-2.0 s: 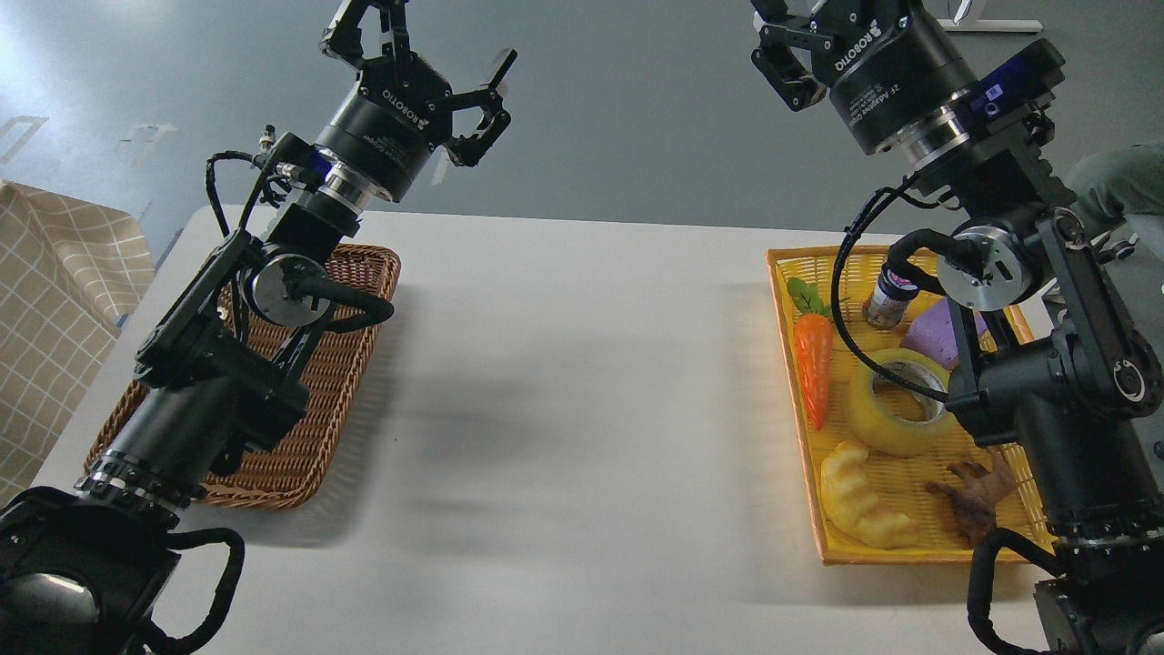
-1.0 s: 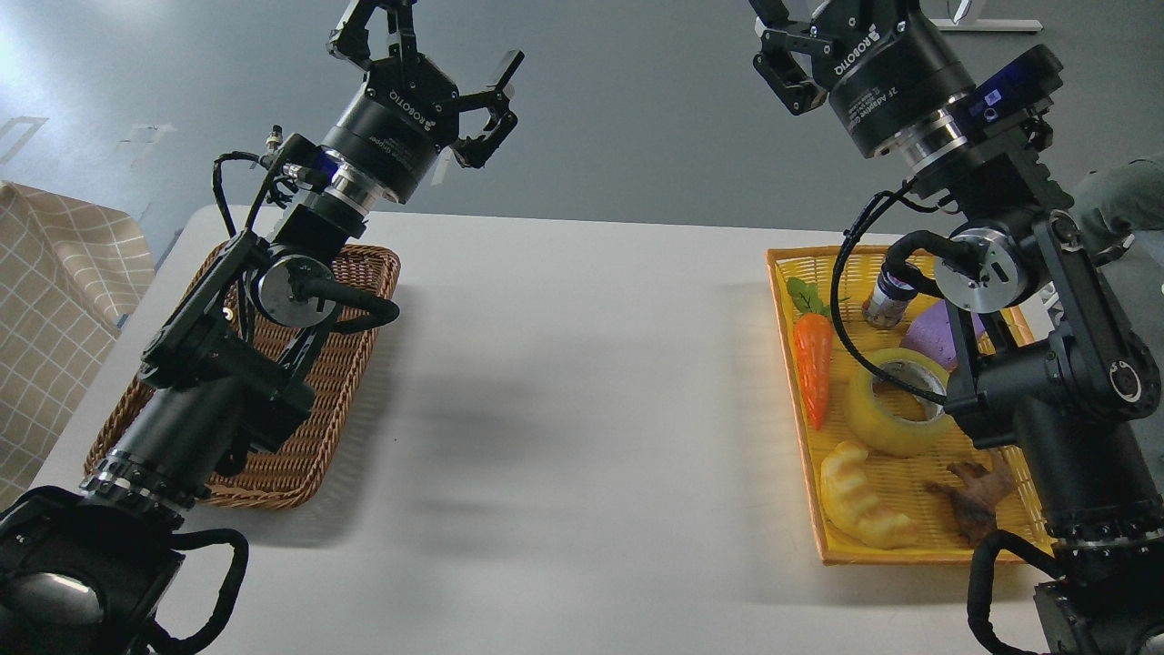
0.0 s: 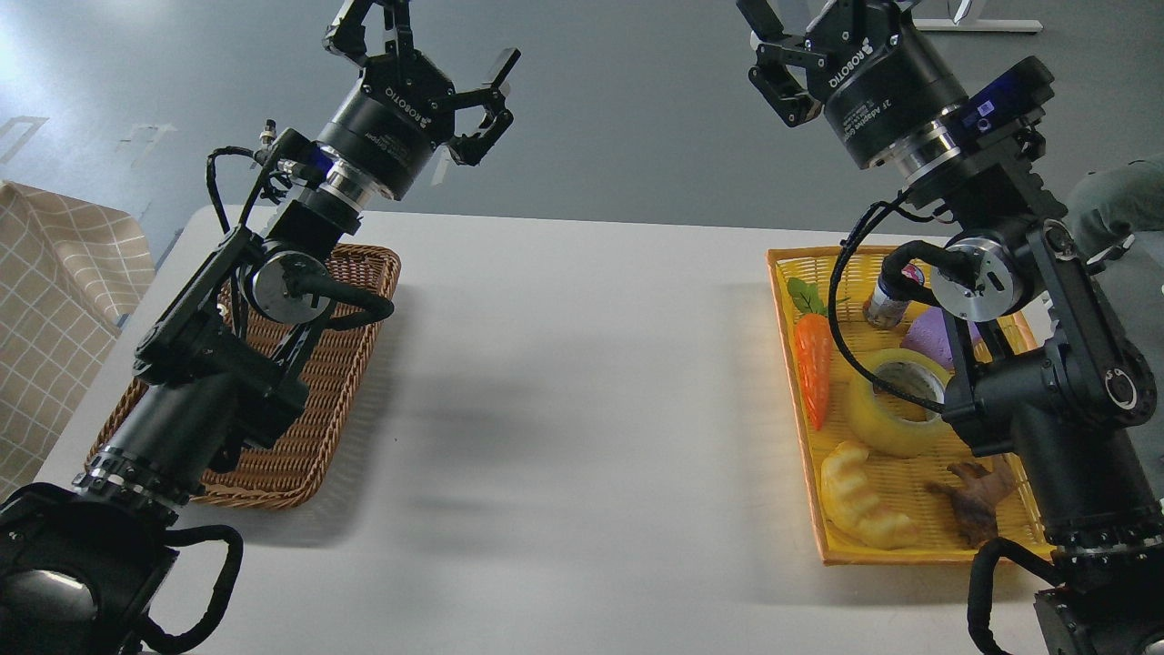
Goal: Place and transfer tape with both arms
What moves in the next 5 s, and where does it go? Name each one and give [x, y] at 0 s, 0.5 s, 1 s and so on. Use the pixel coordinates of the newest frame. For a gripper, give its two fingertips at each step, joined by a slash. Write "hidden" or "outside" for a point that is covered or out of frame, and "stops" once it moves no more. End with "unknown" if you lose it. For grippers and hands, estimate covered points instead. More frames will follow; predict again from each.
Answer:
robot's left gripper: outside/[506, 45] outside/[502, 32] outside/[507, 35] outside/[507, 36] outside/[511, 43] outside/[512, 50] outside/[517, 59] outside/[518, 56] outside/[513, 52] outside/[512, 61] outside/[508, 68]
robot's right gripper: outside outside outside outside outside/[764, 17] outside/[806, 43] outside/[892, 13] outside [1032, 103]/[1095, 122] [967, 255]/[1048, 244] [942, 325]/[1015, 326]

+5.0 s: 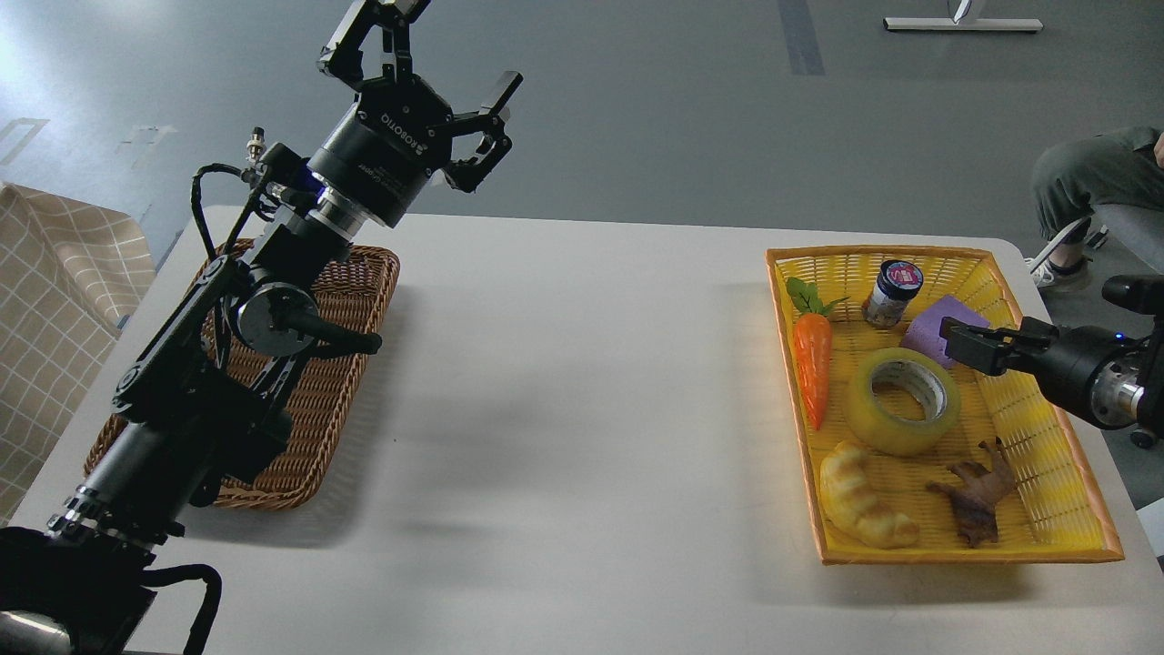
yellow tape roll: [904, 402] [904, 402] [904, 402] [904, 402] [904, 402] [904, 402] [901, 400] [895, 390] [925, 291] [761, 175] [574, 206]
robot's left gripper: outside/[508, 68] outside/[508, 71] outside/[500, 68] outside/[475, 45] outside/[467, 37] outside/[465, 33] outside/[464, 31] outside/[459, 31] outside/[462, 34] outside/[464, 37] outside/[459, 45]
robot's right gripper: [941, 327]/[1014, 328] [930, 372]/[1001, 372] [913, 382]/[979, 385] [909, 386]/[970, 391] [923, 388]/[966, 392] [926, 390]/[953, 392] [919, 390]/[939, 392] [914, 386]/[927, 387] [956, 273]/[970, 273] [815, 124]/[830, 122] [573, 189]/[586, 185]

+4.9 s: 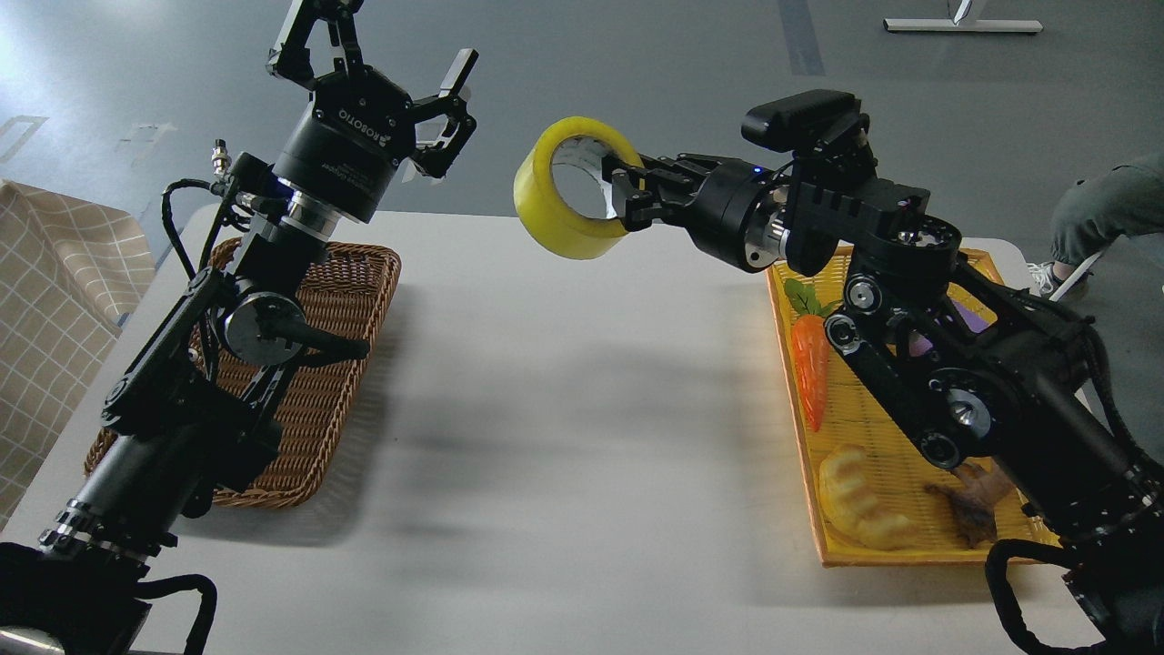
yellow tape roll: [578, 187] [555, 296] [567, 367] [581, 396] [586, 408] stops
robot's left gripper: outside/[461, 45] outside/[443, 35] outside/[431, 42] outside/[414, 39] outside/[405, 43] outside/[398, 49] outside/[402, 52] outside/[386, 28] outside outside [483, 87]/[436, 124]
robot's right gripper: [603, 170]/[616, 166] [559, 289]/[572, 285] [584, 357]/[596, 352] [598, 384]/[611, 379] [588, 397]/[636, 382] [602, 372]/[661, 360] [611, 148]/[674, 157] outside/[767, 8] outside outside outside

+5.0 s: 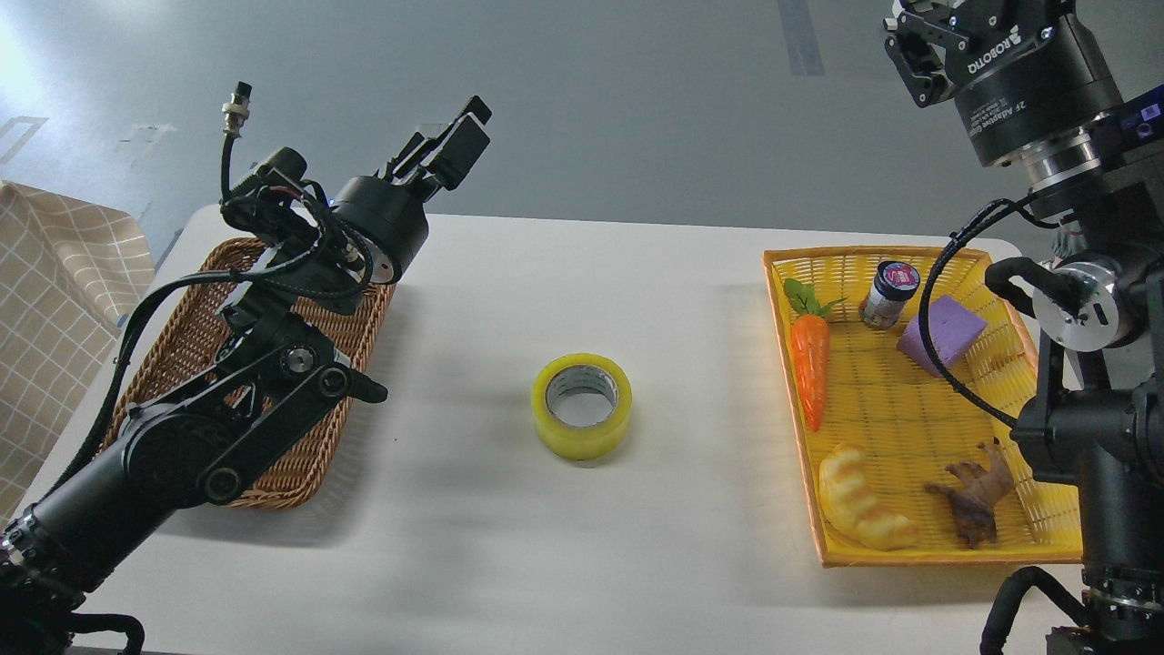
robot's left gripper: [480, 100]/[428, 134] [523, 205]/[458, 218] [536, 300]/[467, 291] [566, 313]/[499, 308] [569, 322]/[502, 316] [595, 348]/[529, 336] [570, 368]/[505, 355] [576, 376]/[511, 362] [576, 387]/[512, 374] [602, 395]/[551, 382] [582, 407]/[570, 403]
robot's right gripper: outside outside outside outside outside outside outside outside/[864, 12] outside/[862, 26] outside/[863, 44] outside/[864, 60]

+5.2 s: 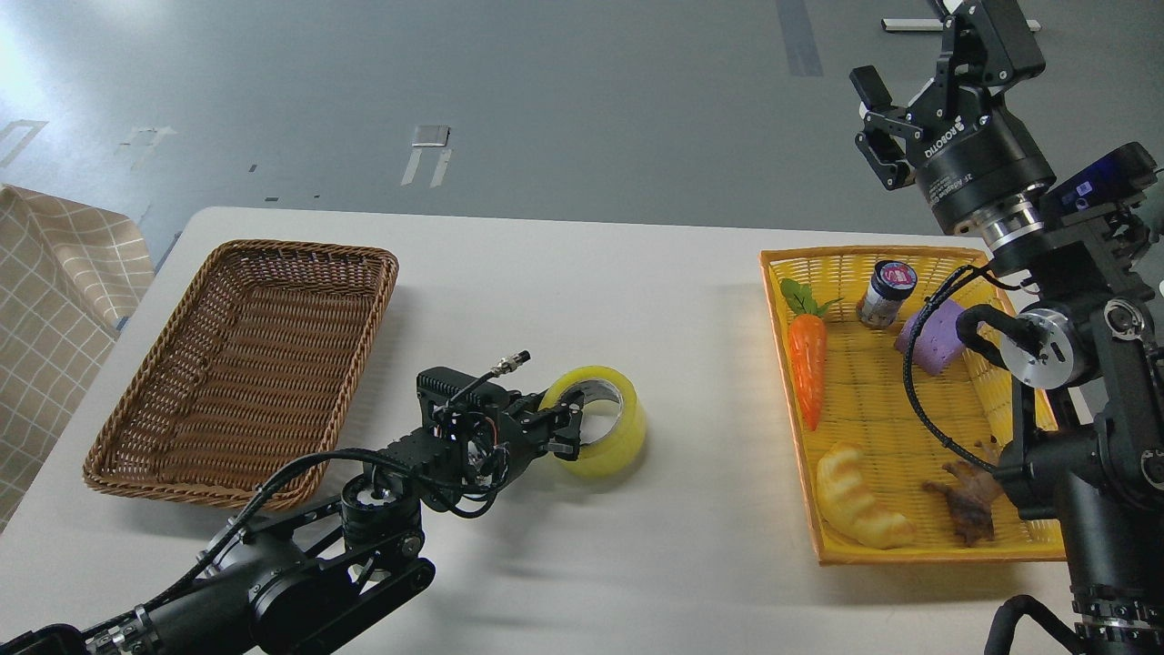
yellow tape roll: [593, 420] [584, 380] [522, 321] [377, 276] [278, 287] [246, 324] [244, 351] stops
robot's left gripper: [567, 407]/[560, 405] [565, 368]/[558, 365] [526, 295]/[518, 292] [347, 238]/[338, 236] [253, 279]/[243, 277] [229, 297]/[218, 295] [217, 330]/[203, 327] [242, 335]/[171, 317] [214, 210]/[150, 225] outside/[281, 59] outside/[470, 7]
robot's right gripper: outside/[865, 63] outside/[864, 75] outside/[864, 76] outside/[863, 78] outside/[861, 82] [922, 13]/[859, 95] [926, 19]/[864, 100] [880, 40]/[827, 120] [884, 42]/[830, 121] [889, 24]/[830, 105] outside/[861, 4]

